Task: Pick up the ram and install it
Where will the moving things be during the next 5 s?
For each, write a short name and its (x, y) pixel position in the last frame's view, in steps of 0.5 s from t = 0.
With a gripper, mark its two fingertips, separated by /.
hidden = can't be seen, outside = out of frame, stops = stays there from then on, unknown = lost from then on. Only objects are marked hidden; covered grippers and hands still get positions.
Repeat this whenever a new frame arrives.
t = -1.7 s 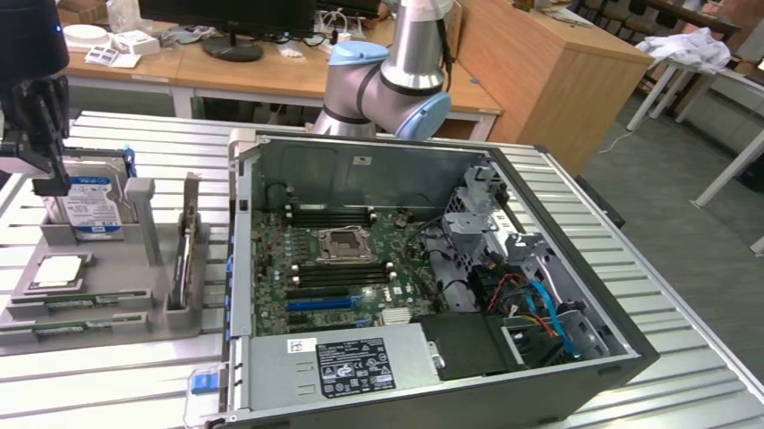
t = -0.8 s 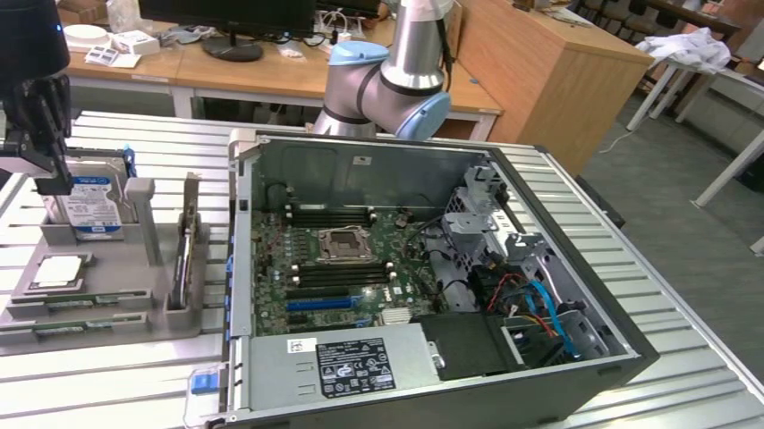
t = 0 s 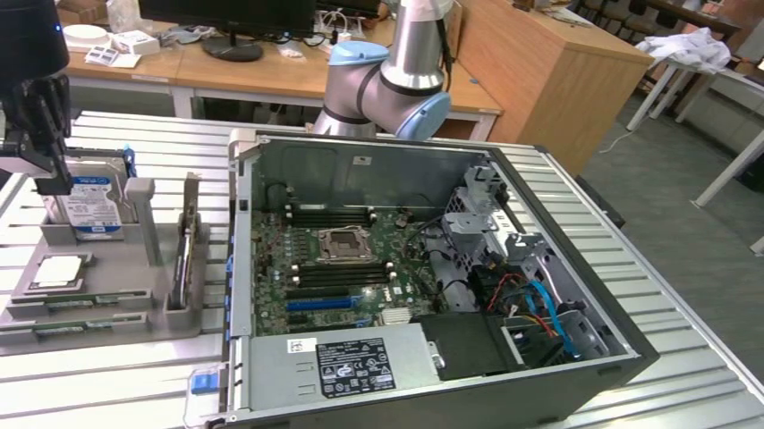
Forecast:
gripper: (60, 190)/(60, 191) (60, 190)/(60, 191) (60, 190)/(60, 191) (69, 154)/(41, 211) (69, 154)/(41, 211) (69, 154)/(41, 211) (69, 156)/(42, 210) (68, 166)/(48, 208) (65, 178)/(54, 202) (60, 190)/(60, 191) (60, 190)/(60, 191)

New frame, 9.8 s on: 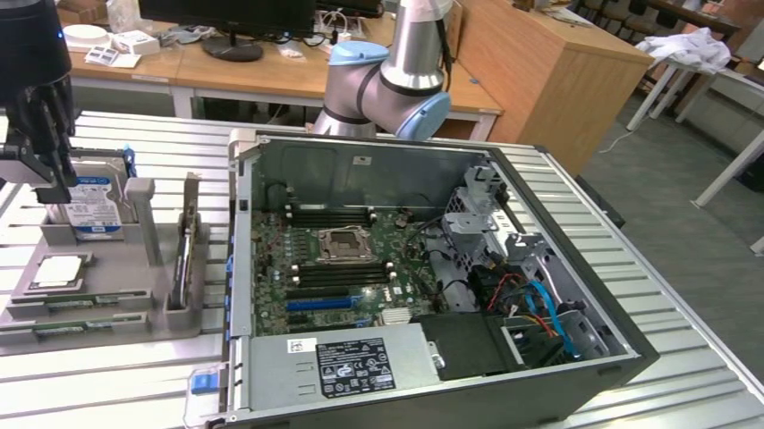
gripper: (66, 186)/(60, 200) (67, 188)/(61, 203) (68, 192)/(62, 206) (69, 192)/(63, 206) (69, 193)/(63, 207) (70, 196)/(64, 210) (71, 199)/(66, 214) (73, 203)/(67, 217) (74, 207)/(68, 221) (75, 210)/(70, 224) (76, 213)/(71, 228)

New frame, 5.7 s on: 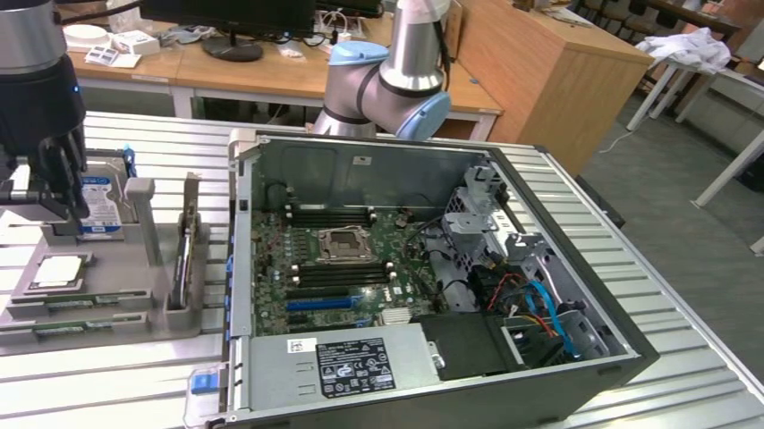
gripper: (78, 218)/(73, 233) (80, 222)/(74, 236) (81, 225)/(76, 240) (82, 229)/(77, 243) (83, 232)/(78, 246) (84, 235)/(79, 249) (85, 238)/(80, 252) (86, 241)/(82, 255) (87, 244)/(83, 258) stops

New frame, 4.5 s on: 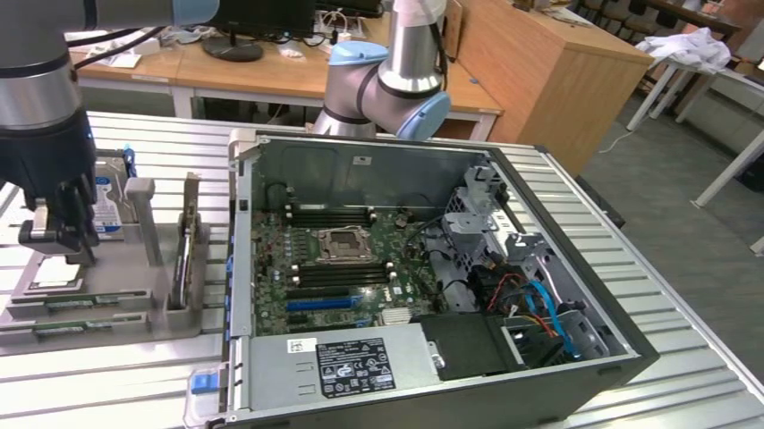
gripper: (88, 246)/(84, 261) (89, 248)/(84, 262) (89, 248)/(84, 262) (88, 249)/(84, 264) (87, 253)/(82, 268) (85, 257)/(81, 272) (84, 261)/(79, 276) (82, 264)/(77, 280) stops

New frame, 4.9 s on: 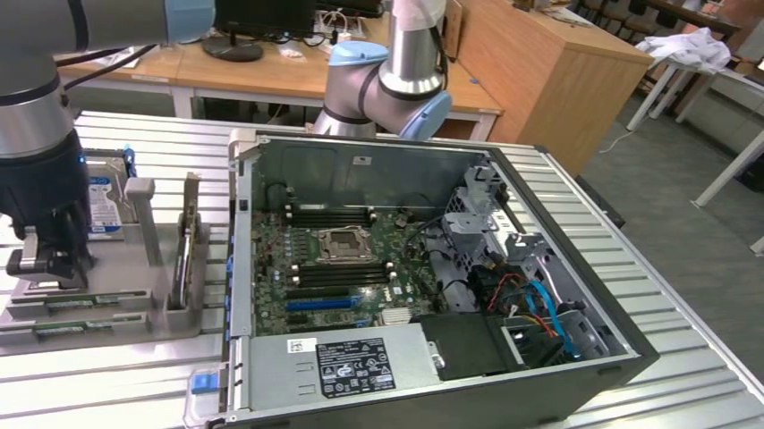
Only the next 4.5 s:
gripper: (82, 269)/(77, 285) (84, 273)/(79, 289) (85, 277)/(80, 293) (85, 277)/(80, 293) (84, 280)/(79, 296) (83, 283)/(78, 299) (83, 284)/(78, 300) (84, 287)/(79, 303) (84, 291)/(80, 307) (85, 295)/(81, 311)

